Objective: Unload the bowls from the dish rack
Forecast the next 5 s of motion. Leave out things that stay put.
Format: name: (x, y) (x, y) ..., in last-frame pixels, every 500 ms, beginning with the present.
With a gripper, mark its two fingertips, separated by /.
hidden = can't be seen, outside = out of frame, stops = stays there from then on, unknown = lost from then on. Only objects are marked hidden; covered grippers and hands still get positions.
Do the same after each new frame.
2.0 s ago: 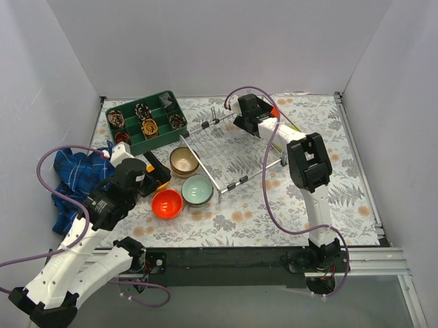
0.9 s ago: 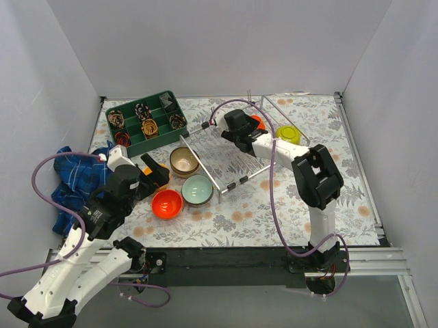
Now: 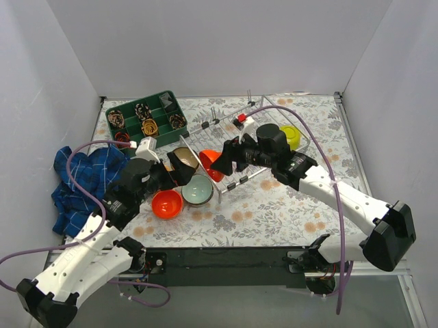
red-orange bowl: (211, 165) (202, 173) (195, 175) (176, 184) (167, 200) stops
robot's left gripper: (173, 173)/(194, 169) (184, 176)/(198, 173) (189, 176)/(190, 175) (157, 196)/(159, 194) (153, 209)/(157, 205) (145, 211)/(164, 192) (144, 197)/(165, 181) (147, 193)/(169, 179) (149, 192)/(170, 178) (149, 191)/(171, 177) (153, 187)/(174, 174)
robot's right gripper: (211, 164)/(223, 157) (206, 169)/(213, 166) (205, 169)/(211, 167) (217, 170)/(233, 164) (230, 172)/(248, 164) (246, 154)/(268, 143) (265, 146)/(283, 133) (273, 141)/(290, 128) (272, 143)/(288, 129) (275, 142)/(286, 132) (267, 139)/(279, 130)

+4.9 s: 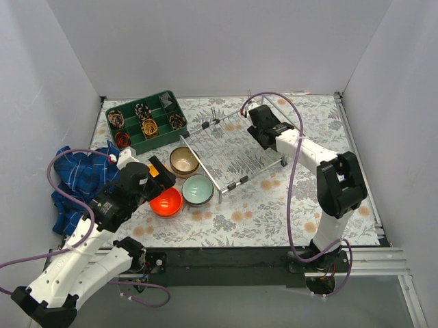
lime green bowl: hidden (237, 143) (222, 158) (213, 163) (202, 164) (177, 163) (159, 166) (155, 171) stops
robot's left gripper: (152, 188)/(174, 175) (165, 178)/(186, 171) (184, 167)/(203, 165) (195, 167)/(205, 164) (198, 166)/(199, 166) (163, 169)/(165, 168) (137, 175)/(139, 174) (142, 181)/(148, 177) (130, 175)/(151, 160) (114, 176)/(137, 163) (93, 203)/(118, 195)
robot's right gripper: (269, 140)/(281, 131) (241, 135)/(255, 128) (222, 157)/(230, 154) (220, 155)/(222, 153) (219, 159)/(222, 157) (229, 152)/(245, 148) (249, 154)/(269, 147) (255, 154)/(276, 146) (261, 145)/(285, 138) (302, 151)/(331, 149) (315, 169)/(344, 166)

